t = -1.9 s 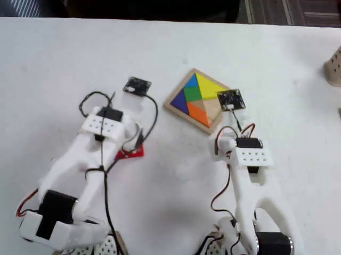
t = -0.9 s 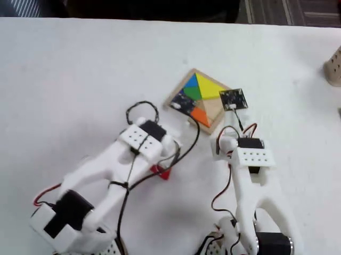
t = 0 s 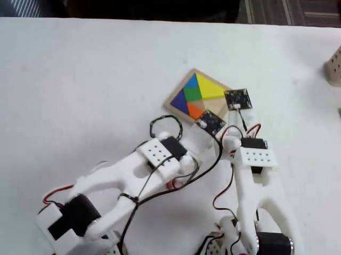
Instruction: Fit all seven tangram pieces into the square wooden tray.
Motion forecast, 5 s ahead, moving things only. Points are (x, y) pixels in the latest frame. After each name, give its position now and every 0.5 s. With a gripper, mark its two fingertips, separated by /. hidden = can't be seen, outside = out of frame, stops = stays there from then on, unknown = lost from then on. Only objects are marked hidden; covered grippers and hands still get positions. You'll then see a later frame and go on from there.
red triangle tangram piece: (173, 178) (170, 177) (158, 167) (166, 145) (183, 113) (188, 108) stops
left gripper: (169, 170)/(180, 180) (167, 170)/(177, 180) (153, 160)/(165, 168) (160, 139)/(174, 147) (176, 106)/(191, 111) (181, 100)/(196, 103) (181, 98)/(198, 99) (171, 93)/(193, 95) (147, 89)/(159, 93) (134, 103)/(143, 106) (112, 121)/(120, 123)
right gripper: (238, 149)/(230, 150) (251, 149)/(243, 149) (256, 149)/(247, 148) (258, 149)/(249, 148) (265, 151)/(256, 150) (265, 151)/(256, 150) (265, 151)/(256, 150) (263, 151)/(255, 149) (257, 149)/(248, 148) (249, 146)/(240, 144) (239, 136)/(230, 134)

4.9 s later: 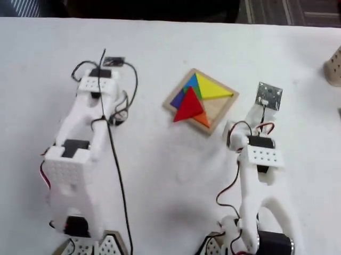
red triangle tangram piece: (190, 106) (190, 106) (190, 106) (188, 108) (177, 120) (166, 154) (166, 161) (168, 164) stops
square wooden tray with tangram pieces: (201, 100) (201, 100) (201, 100) (200, 102) (189, 113) (176, 141) (176, 148) (177, 151) stops
left gripper: (112, 121)/(120, 123) (112, 121)/(120, 123) (112, 121)/(121, 123) (111, 120)/(121, 123) (108, 119)/(118, 122) (105, 119)/(115, 121) (105, 120)/(115, 122) (105, 120)/(115, 122) (107, 120)/(117, 123) (119, 131)/(129, 134) (145, 164)/(154, 169)
right gripper: (241, 139)/(232, 137) (231, 125)/(222, 123) (228, 119)/(218, 116) (223, 114)/(212, 111) (212, 122)/(203, 121) (204, 147)/(195, 148) (203, 153)/(195, 154) (206, 153)/(197, 155) (212, 154)/(203, 156) (224, 153)/(214, 154) (237, 149)/(228, 148)

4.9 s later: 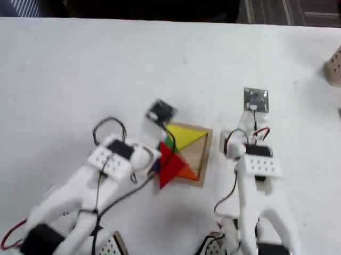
red triangle tangram piece: (169, 165) (169, 165) (177, 166) (182, 167) (183, 167) (183, 168) (190, 165) (188, 161) stops
square wooden tray with tangram pieces: (178, 152) (178, 152) (179, 150) (179, 149) (179, 149) (179, 149) (179, 149) (180, 142) stops
left gripper: (142, 161)/(151, 167) (156, 172)/(163, 178) (166, 172)/(173, 178) (171, 171)/(177, 178) (172, 174)/(178, 181) (173, 177)/(179, 184) (173, 169)/(180, 175) (166, 161)/(174, 167) (165, 157)/(173, 162) (168, 152)/(177, 157) (161, 145)/(170, 149)
right gripper: (237, 150)/(228, 149) (237, 144)/(229, 143) (239, 142)/(230, 141) (239, 142)/(231, 141) (239, 142)/(231, 141) (239, 142)/(231, 141) (239, 142)/(231, 141) (239, 142)/(231, 141) (237, 142)/(229, 141) stops

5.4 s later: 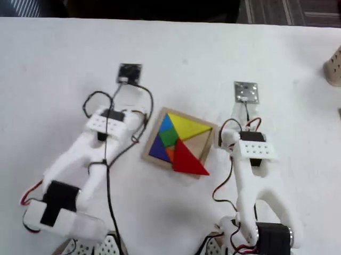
red triangle tangram piece: (187, 161) (187, 161) (187, 161) (187, 161) (185, 161) (184, 160) (186, 160) (187, 158) (188, 156) (192, 152) (198, 148)
left gripper: (127, 136)/(137, 139) (107, 129)/(117, 130) (99, 123)/(109, 123) (99, 118)/(109, 118) stops
right gripper: (231, 143)/(222, 142) (217, 148)/(208, 150) (192, 163)/(184, 168) (190, 166)/(182, 171) (190, 165)/(182, 170) (186, 158)/(178, 162) (195, 153)/(187, 156) (193, 163)/(185, 167) (190, 166)/(182, 170) (198, 160)/(189, 164) (207, 154)/(199, 157)

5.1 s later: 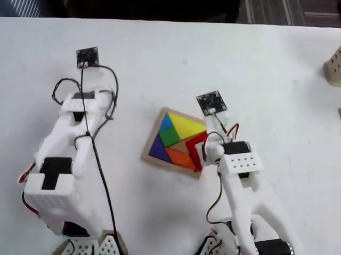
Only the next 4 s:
left gripper: (99, 118)/(109, 118) (99, 118)/(109, 118) (99, 118)/(109, 118) (98, 118)/(108, 118) (94, 129)/(104, 130) (89, 140)/(99, 140) (87, 145)/(97, 146) (89, 153)/(98, 154) (89, 155)/(98, 156)
right gripper: (209, 152)/(201, 155) (211, 154)/(202, 156) (206, 151)/(198, 154) (210, 151)/(201, 154) (218, 149)/(209, 151) (222, 144)/(214, 146) (215, 160)/(206, 164) (210, 174)/(202, 177) (210, 175)/(202, 178)

